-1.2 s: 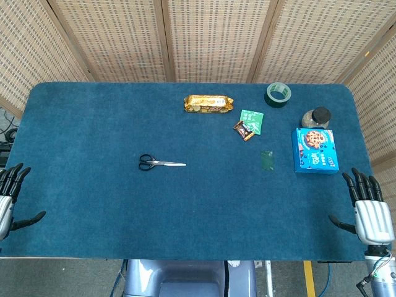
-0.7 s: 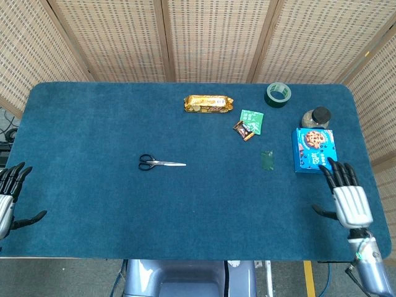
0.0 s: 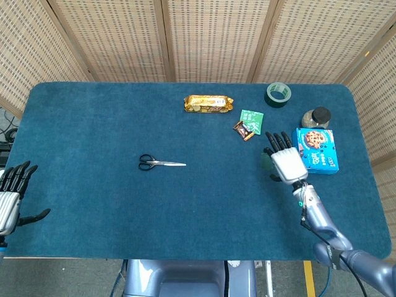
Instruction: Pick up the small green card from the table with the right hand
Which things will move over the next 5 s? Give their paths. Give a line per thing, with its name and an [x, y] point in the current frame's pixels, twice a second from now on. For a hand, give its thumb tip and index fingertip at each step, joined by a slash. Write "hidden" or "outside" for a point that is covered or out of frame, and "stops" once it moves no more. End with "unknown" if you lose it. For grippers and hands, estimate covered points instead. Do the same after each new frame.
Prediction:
right robot hand: [271, 176]/[265, 149] [265, 170]/[259, 147] [262, 170]/[254, 151] [261, 169]/[253, 152] [264, 164]/[257, 148] [267, 158]/[262, 142] [265, 159]/[262, 146] [266, 161]/[262, 150] [269, 157]/[265, 148] [277, 147]/[274, 137] [303, 125]/[300, 103]

